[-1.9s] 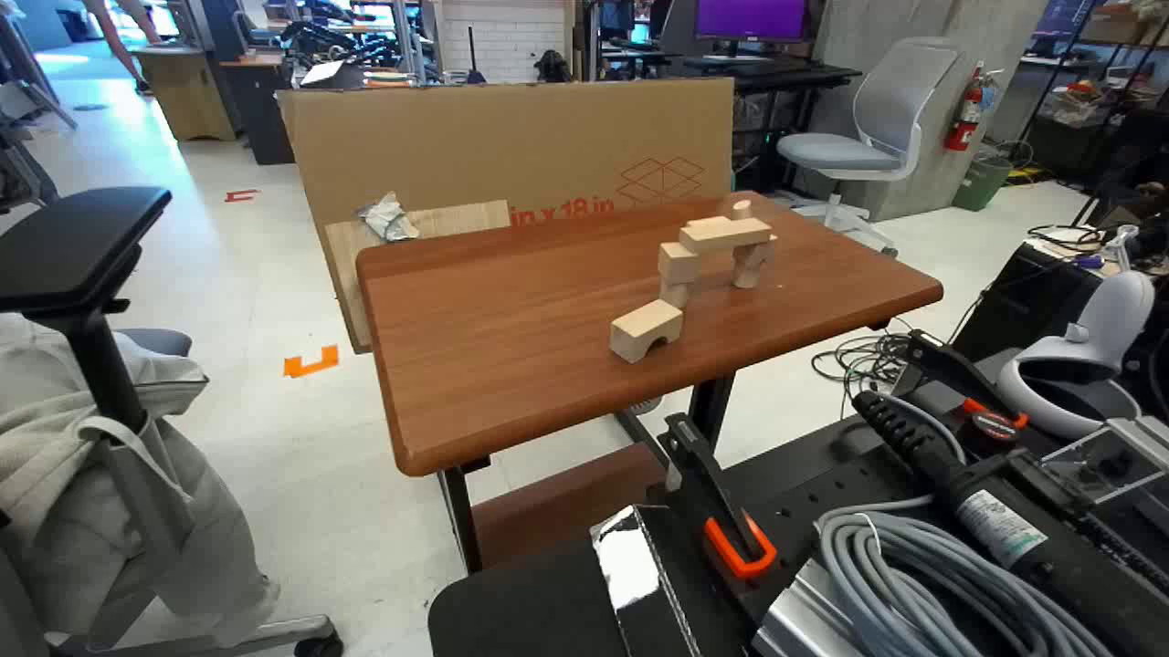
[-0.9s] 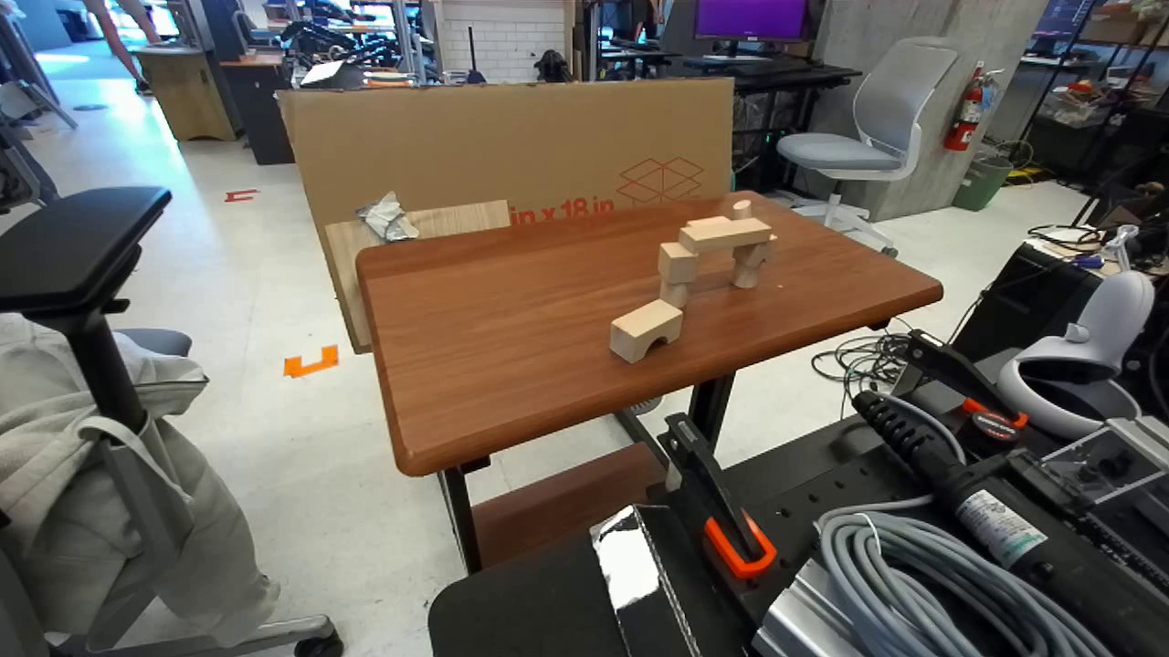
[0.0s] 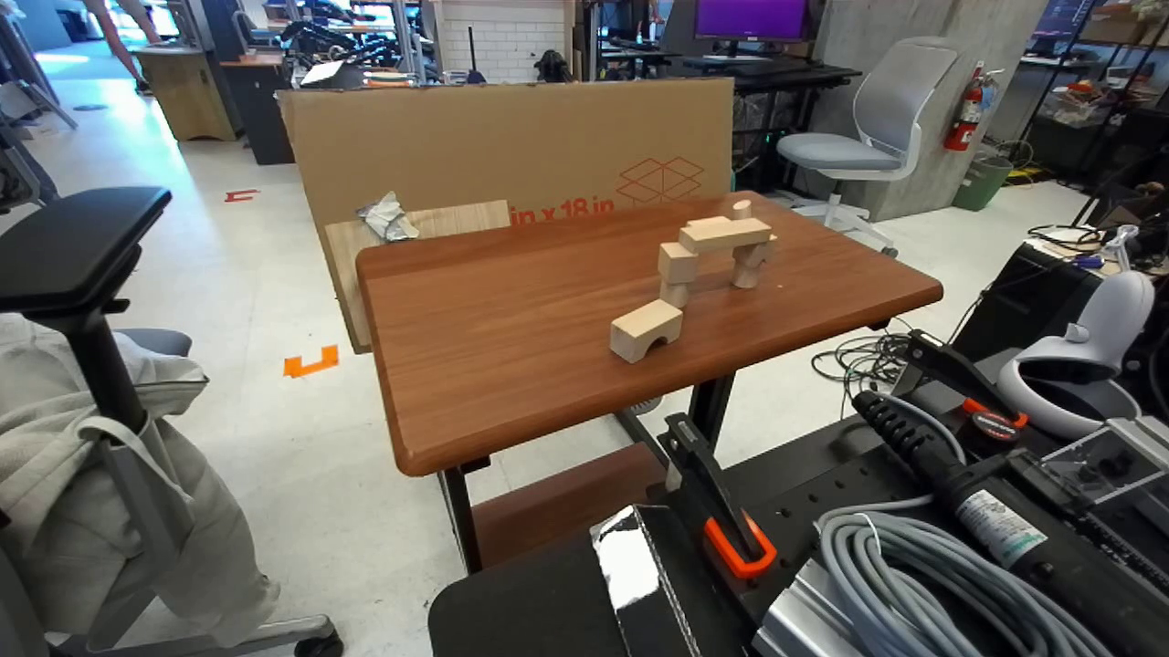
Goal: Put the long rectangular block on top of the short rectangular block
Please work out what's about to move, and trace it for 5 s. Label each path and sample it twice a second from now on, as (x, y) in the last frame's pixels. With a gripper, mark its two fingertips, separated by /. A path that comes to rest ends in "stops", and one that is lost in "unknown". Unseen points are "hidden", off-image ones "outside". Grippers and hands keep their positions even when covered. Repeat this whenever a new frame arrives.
gripper: outside outside outside outside outside outside (777, 77)/(781, 114) (784, 123)/(815, 155) (759, 163)/(794, 197) (726, 194)/(761, 226) (709, 220)/(733, 245)

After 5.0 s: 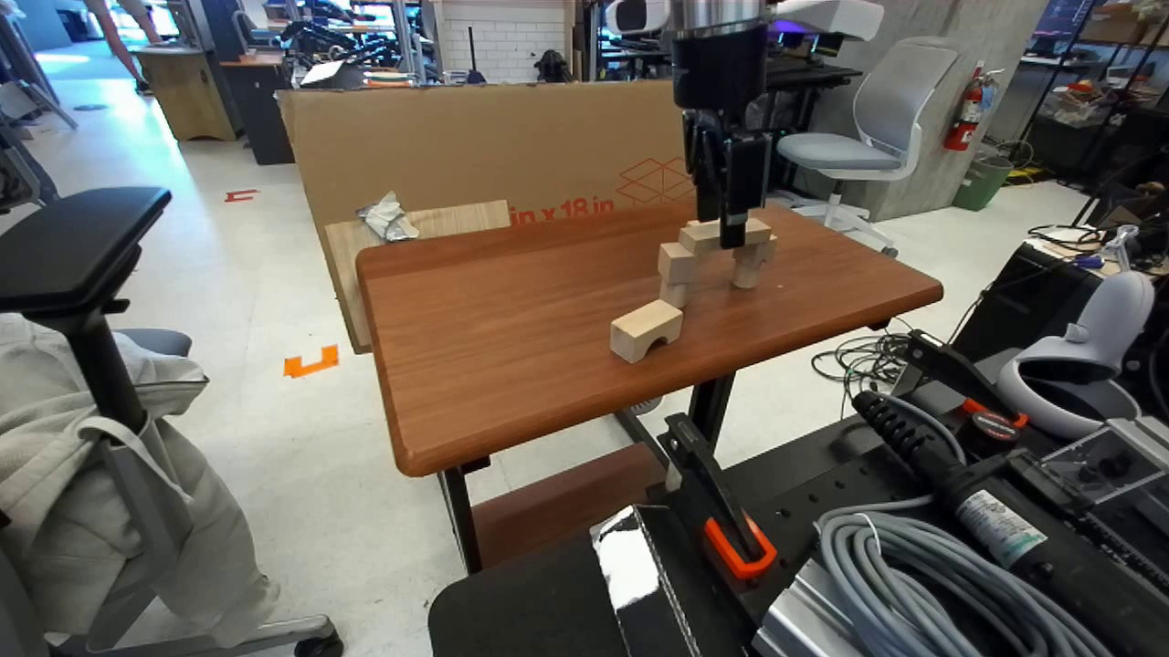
long rectangular wooden block: (725, 234) (720, 230) (704, 209) (687, 187) (674, 170) (685, 186) (696, 199) (704, 207) (708, 210) stops
gripper: (709, 220)/(733, 245) (713, 236)/(724, 248) (698, 173)/(708, 185) (682, 141)/(691, 154) (666, 171)/(675, 183) (683, 185)/(693, 195) (688, 209)/(698, 219) (700, 211)/(710, 221) (698, 215)/(708, 224) (703, 218)/(712, 228) (700, 196)/(720, 218)

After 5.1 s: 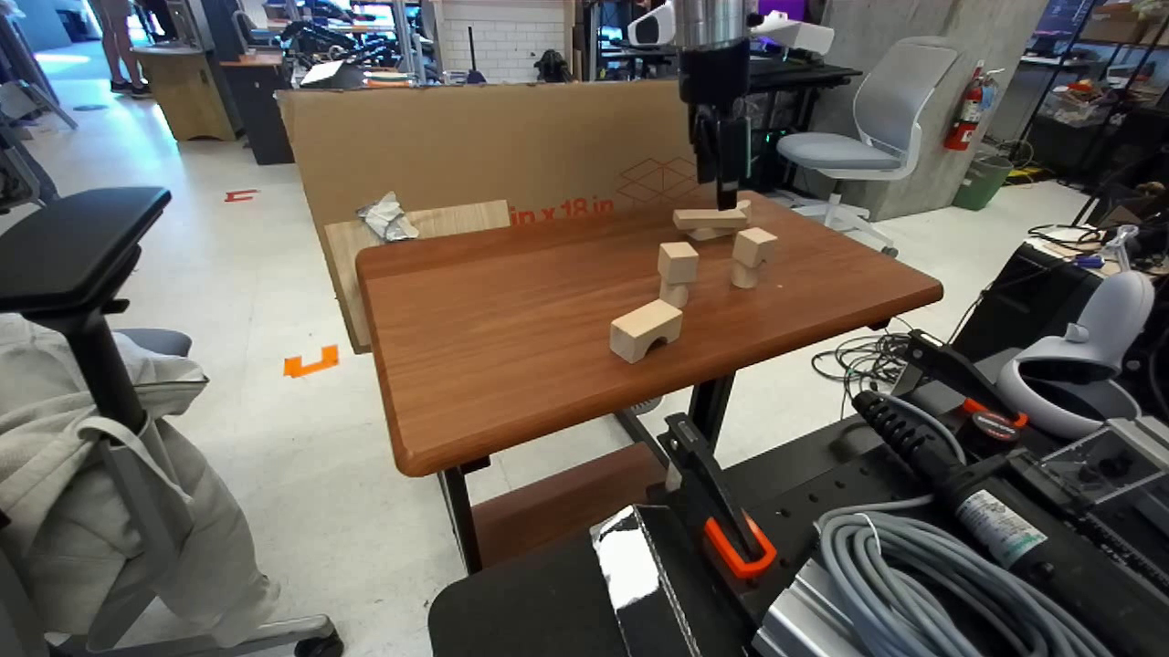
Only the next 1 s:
gripper: (708, 184)/(727, 208) (768, 110)/(766, 122) (813, 27)/(775, 13)

